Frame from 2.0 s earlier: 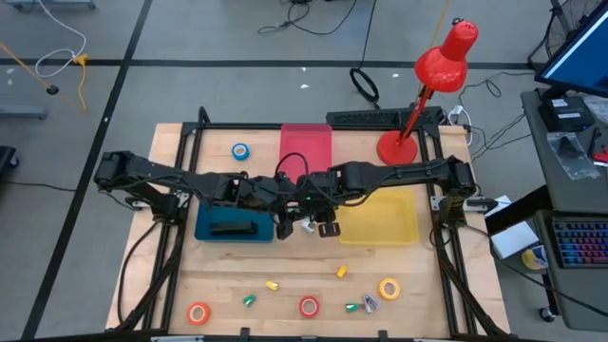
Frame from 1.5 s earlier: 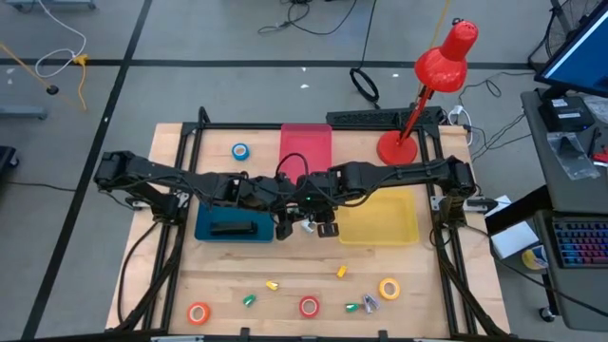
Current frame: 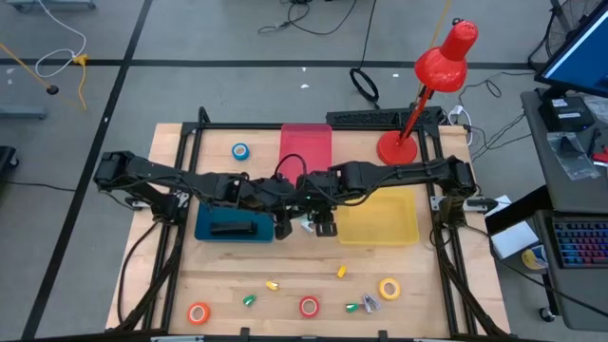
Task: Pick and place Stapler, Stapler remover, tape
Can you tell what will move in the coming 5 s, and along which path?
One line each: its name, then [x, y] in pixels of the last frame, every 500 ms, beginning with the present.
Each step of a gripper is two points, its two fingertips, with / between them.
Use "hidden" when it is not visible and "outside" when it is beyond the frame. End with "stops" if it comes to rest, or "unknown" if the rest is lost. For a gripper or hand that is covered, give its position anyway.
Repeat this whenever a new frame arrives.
mint green stapler: hidden [287, 202] [252, 201] [242, 205] stops
robot's left gripper: [304, 205]/[306, 213] [286, 197]/[288, 205] [250, 197]/[253, 205] [241, 202]/[243, 210] [241, 203]/[242, 211] [236, 205]/[237, 214] [236, 203]/[238, 215] [235, 199]/[238, 214] [240, 199]/[245, 212] [246, 208]/[250, 220] [248, 202]/[252, 215]
robot's right gripper: [313, 218]/[312, 206] [317, 217]/[317, 204] [317, 216]/[318, 202] [317, 217]/[318, 204] [311, 217]/[313, 204] [301, 215]/[304, 203] [301, 215]/[304, 203] [301, 215]/[305, 203] [314, 217]/[318, 204] [355, 233]/[358, 220] [388, 276]/[394, 263]

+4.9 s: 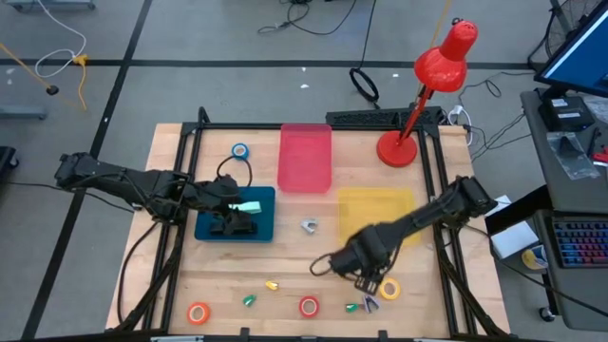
yellow tape roll: [389, 289] hidden hidden [389, 289] [389, 289] [389, 289] hidden [333, 240] [320, 224] [304, 208] [295, 215]
robot's left gripper: [248, 203]/[252, 215] [248, 201]/[253, 213] [248, 201]/[253, 213] [248, 201]/[253, 214] [248, 201]/[253, 214] [248, 201]/[253, 214] [250, 200]/[255, 213] [266, 197]/[267, 211] [291, 197]/[291, 217] [297, 192]/[299, 211] [297, 190]/[300, 209]
robot's right gripper: [381, 272]/[387, 259] [390, 294]/[397, 283] [387, 296]/[395, 285] [383, 296]/[391, 286] [379, 298]/[387, 289] [377, 297]/[386, 290] [377, 287]/[379, 286] [337, 259]/[338, 258] [309, 225]/[309, 224] [298, 212]/[298, 212] [291, 217]/[291, 217]

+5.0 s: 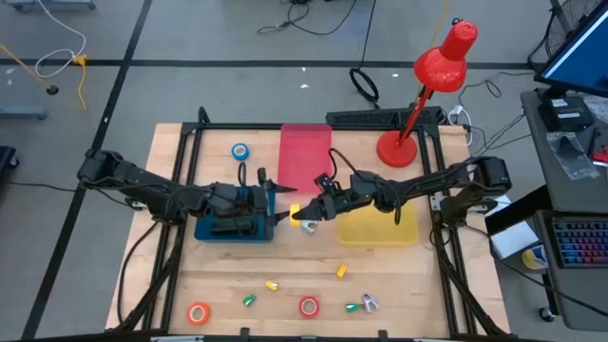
yellow tape roll: [295, 215] [294, 214] [293, 194] [293, 174] [292, 159] [292, 151] [292, 144] stops
robot's left gripper: [297, 190]/[300, 209] [297, 203]/[297, 206] [283, 194]/[283, 197] [281, 163]/[283, 165] [293, 152]/[294, 154] [298, 143]/[299, 144] [292, 140]/[294, 142] [291, 137]/[293, 139] [291, 133]/[296, 140] [260, 132]/[265, 140] [234, 146]/[242, 153]
robot's right gripper: [291, 217]/[291, 217] [290, 219]/[290, 219] [293, 225]/[293, 224] [301, 215]/[299, 214] [313, 185]/[310, 182] [337, 167]/[336, 164] [341, 163]/[341, 161] stops

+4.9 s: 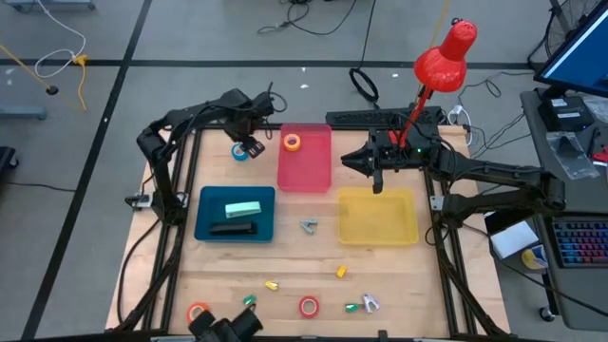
blue tape roll: [240, 151] [240, 151] [239, 151] [236, 151] hidden [308, 132] [310, 148] hidden hidden hidden hidden
robot's left gripper: [236, 145]/[243, 151] [235, 153]/[244, 160] [240, 154]/[248, 161] [237, 154]/[238, 156] [269, 128]/[270, 130] [315, 136]/[316, 138] [308, 158]/[309, 160] [298, 163]/[299, 165] [297, 166]/[299, 168] [296, 165]/[300, 170] [288, 157]/[294, 164]

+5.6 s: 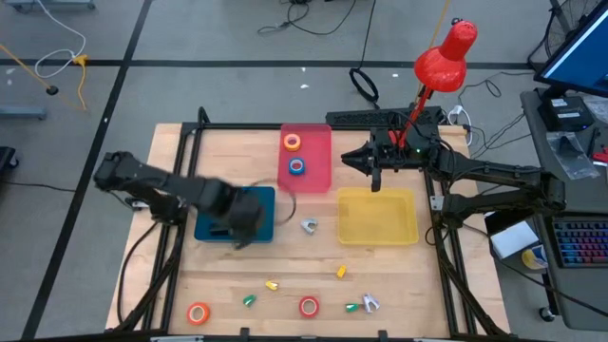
orange tape roll: [199, 314] [199, 314] [199, 314] [199, 314] [199, 314] [199, 314] [211, 309] [265, 281] [287, 236] [302, 214] [312, 215]
robot's left gripper: [237, 216]/[242, 226] [209, 261]/[210, 273] [199, 292]/[197, 304] [198, 300]/[196, 311] [199, 303]/[198, 314] [198, 306]/[197, 316] [204, 313]/[204, 315] [265, 278]/[266, 279] [294, 224]/[294, 224] [305, 214]/[305, 214] [316, 215]/[316, 215]
robot's right gripper: [341, 159]/[341, 157] [341, 159]/[341, 157] [341, 159]/[341, 157] [341, 159]/[341, 157] [341, 159]/[341, 157] [341, 159]/[341, 157] [341, 160]/[341, 157] [331, 208]/[329, 204] [324, 222]/[322, 216] [320, 213]/[319, 195] [316, 214]/[315, 196]

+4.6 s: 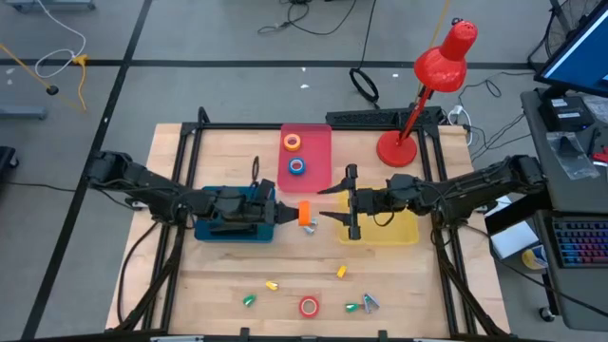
orange tape roll: [304, 213] [313, 216] [313, 215] [313, 215] [313, 216] [313, 217] [313, 197] [313, 171] [313, 145] stops
robot's left gripper: [308, 213]/[307, 213] [316, 216]/[316, 216] [316, 215]/[316, 215] [316, 216]/[316, 216] [316, 215]/[316, 216] [312, 220]/[315, 223] [312, 206]/[316, 208] [286, 210]/[294, 214] [263, 192]/[273, 198] [260, 188]/[270, 194] [260, 184]/[270, 190]
robot's right gripper: [318, 213]/[317, 195] [316, 214]/[315, 196] [316, 209]/[315, 199] [316, 207]/[316, 204] [316, 207]/[316, 205] [316, 209]/[316, 207] [326, 194]/[326, 192] [326, 153]/[327, 151] [311, 139]/[312, 138] [310, 135]/[310, 134] [314, 140]/[314, 139]

